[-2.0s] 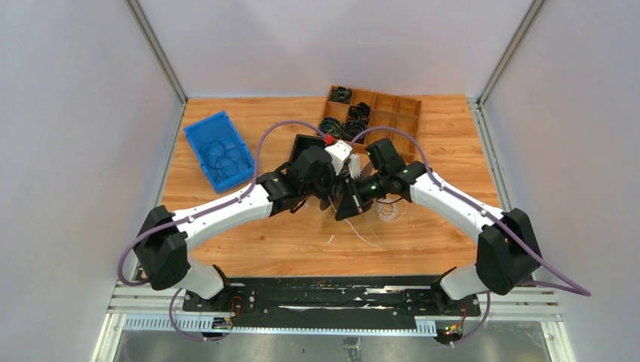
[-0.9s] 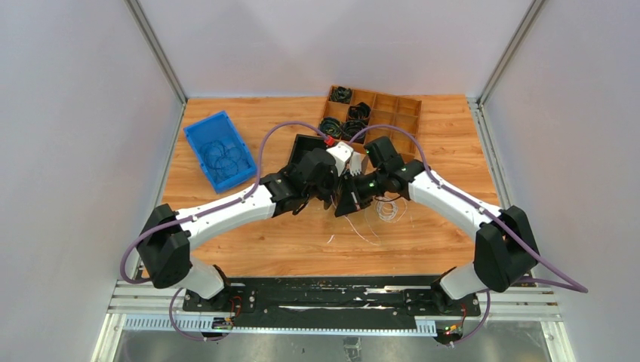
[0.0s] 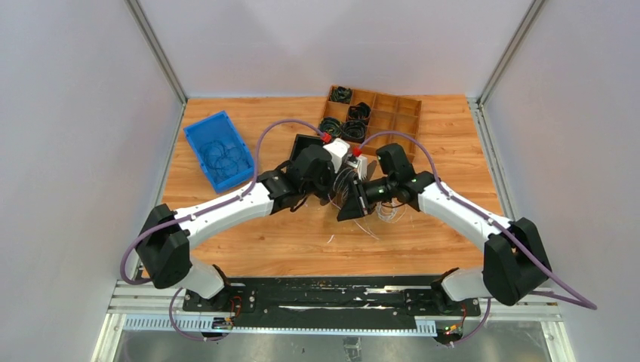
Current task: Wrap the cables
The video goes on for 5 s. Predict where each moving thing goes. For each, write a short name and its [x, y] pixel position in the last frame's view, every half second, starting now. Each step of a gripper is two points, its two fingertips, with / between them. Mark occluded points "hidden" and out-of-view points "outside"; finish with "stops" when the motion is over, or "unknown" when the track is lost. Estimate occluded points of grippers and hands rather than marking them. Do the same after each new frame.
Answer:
dark grey spool: [345, 186] [338, 189] [331, 192] [332, 194] [332, 196] [332, 196] [326, 182] [320, 162] [312, 147] [304, 140] [295, 132]
thin white cable: [376, 210] [374, 207] [372, 204] [373, 204] [373, 204] [375, 204] [379, 205] [381, 204] [371, 203] [358, 202] [345, 201]
robot's left gripper: [331, 181]/[332, 182] [323, 178]/[323, 179] [322, 178]/[322, 179] [324, 181]/[325, 182] [325, 181]/[326, 182] [322, 177]/[322, 177] [314, 167]/[314, 167] [302, 140]/[303, 140] [289, 120]/[289, 120] [277, 117]/[277, 116] [268, 120]/[268, 119]
robot's right gripper: [338, 218]/[339, 217] [349, 217]/[349, 216] [359, 196]/[360, 196] [368, 188]/[368, 187] [373, 188]/[374, 188] [373, 190]/[374, 190] [373, 187]/[374, 187] [368, 184]/[369, 183] [361, 183]/[362, 183] [337, 192]/[338, 191] [314, 201]/[314, 200]

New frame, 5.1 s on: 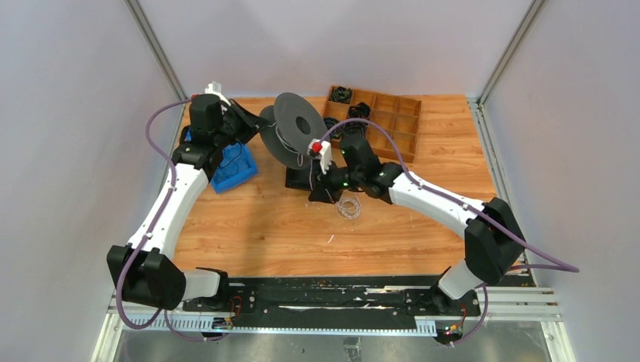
dark grey spool: [293, 130] [285, 136] [281, 139] [285, 137] [289, 127] [288, 92] [293, 87] [298, 97] stops
thin white cable: [341, 201] [335, 202] stops
robot's left gripper: [266, 121]/[267, 120] [259, 124]/[260, 124] [258, 124]/[259, 124] [261, 125]/[262, 124] [262, 116]/[263, 115] [253, 79]/[254, 78] [255, 68]/[256, 68] [264, 77]/[264, 76] stops
robot's right gripper: [308, 199]/[309, 198] [297, 190]/[297, 189] [295, 198]/[296, 197] [296, 199]/[297, 196] [327, 196]/[329, 190] [344, 187]/[350, 179] [330, 186]/[335, 175] [314, 191]/[318, 179] stops

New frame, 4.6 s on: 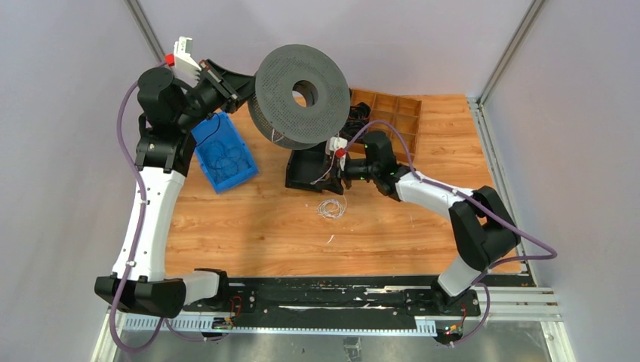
dark grey spool: [299, 97] [299, 96] [296, 96] [281, 97] [264, 98] [264, 102] [280, 122] [297, 141] [310, 154] [320, 161] [329, 169]
thin white cable: [331, 202] [331, 203] [330, 206] [325, 225] [322, 247] [317, 247] [320, 237] [323, 228] [332, 215] [348, 197] [363, 179]
robot's left gripper: [264, 79]/[264, 79] [264, 79]/[264, 79] [263, 79]/[263, 79] [246, 83]/[247, 83] [232, 86]/[233, 85] [240, 87]/[240, 86] [270, 99]/[271, 98] [296, 118]/[296, 118] [309, 126]/[310, 126] [316, 136]/[317, 136] [326, 144]/[327, 145]
robot's right gripper: [317, 186]/[320, 172] [313, 193]/[314, 179] [312, 194]/[312, 193] [314, 212]/[314, 211] [311, 241]/[311, 240] [290, 237]/[289, 236] [279, 206]/[279, 205] [292, 179]/[292, 178] [303, 155]/[303, 154] [334, 116]/[335, 115] [365, 101]/[366, 100]

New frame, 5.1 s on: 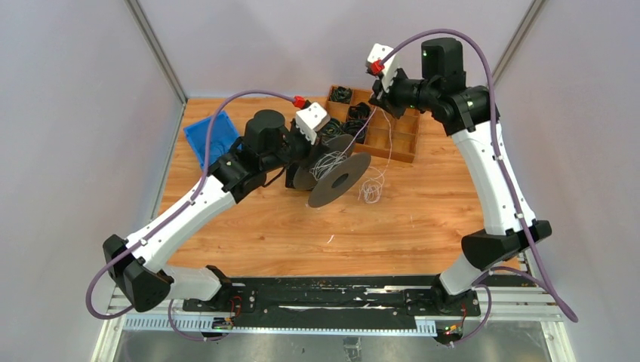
dark grey spool: [332, 171] [332, 168] [326, 155] [321, 144] [323, 137] [325, 131] [325, 128] [324, 125] [324, 124] [323, 123] [319, 120]
thin white cable: [368, 174] [371, 178] [374, 184] [376, 192] [368, 191] [359, 187] [355, 186] [352, 184] stops
robot's left gripper: [329, 146]/[330, 147] [329, 146]/[329, 147] [311, 127]/[312, 128] [303, 116]/[303, 116] [298, 108]/[298, 108] [300, 104]/[300, 104] [299, 103]/[299, 103] [297, 101]/[297, 101] stops
robot's right gripper: [369, 101]/[370, 100] [377, 129]/[377, 129] [378, 139]/[379, 138] [376, 154]/[376, 153] [370, 167]/[371, 167] [359, 163]/[360, 162] [354, 168]/[358, 162] [355, 170]/[360, 163] [358, 169]/[364, 161] [356, 168]/[366, 155] [349, 168]/[352, 163]

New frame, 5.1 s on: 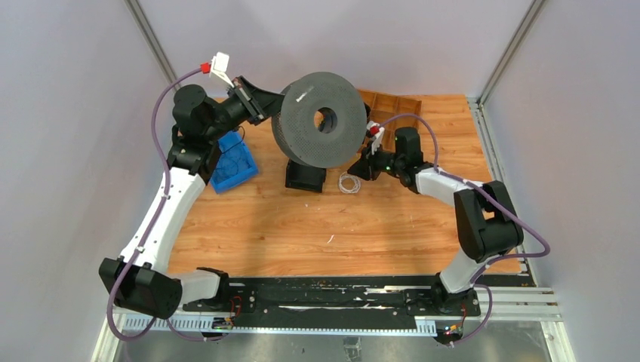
dark grey spool: [319, 119] [292, 112] [275, 110] [273, 123] [295, 143] [305, 160] [310, 173] [319, 182] [323, 187] [326, 187] [323, 167]
thin white cable: [349, 183] [336, 197] [311, 225] [297, 235] [305, 209] [321, 192] [336, 188] [348, 201] [368, 189] [363, 185] [367, 191]
robot's left gripper: [289, 96]/[289, 96] [261, 98]/[262, 98] [241, 91]/[242, 91] [253, 95]/[254, 95] [287, 114]/[288, 114] [307, 133]/[308, 133] [318, 142]/[318, 143] [327, 154]/[327, 154] [332, 163]/[333, 164] [332, 162]/[333, 162] [321, 138]/[322, 139]
robot's right gripper: [348, 171]/[349, 169] [321, 198]/[321, 198] [303, 233]/[303, 232] [294, 233]/[293, 232] [295, 189]/[295, 188] [309, 166]/[309, 165] [333, 145]/[333, 144] [343, 133]/[343, 132] [359, 131]/[359, 130] [371, 145]/[372, 145] [373, 156]/[374, 155]

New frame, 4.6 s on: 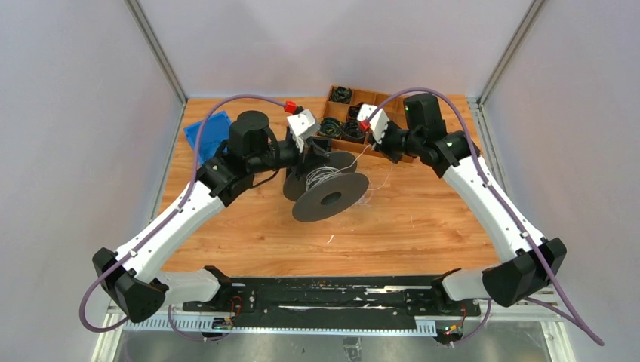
dark grey spool: [326, 186] [322, 162] [319, 143] [315, 133] [308, 128] [301, 125] [302, 122] stops
thin white cable: [361, 186] [368, 192] [369, 198] [356, 205] [340, 208] [329, 198] [332, 188] [336, 177] [336, 179] stops
robot's left gripper: [330, 157]/[331, 158] [318, 133]/[318, 133] [304, 110]/[304, 110] [296, 106]/[296, 106] [282, 107]/[282, 107] [273, 108]/[273, 107] [272, 106]/[272, 106] [275, 102]/[275, 101] stops
robot's right gripper: [372, 148]/[373, 147] [373, 157]/[374, 155] [368, 164]/[368, 163] [355, 171]/[355, 170] [331, 188]/[331, 186] [315, 200]/[315, 199] [327, 194]/[328, 190] [340, 191]/[348, 177] [344, 173]/[354, 161] [330, 171]/[338, 151] [318, 175]/[322, 160]

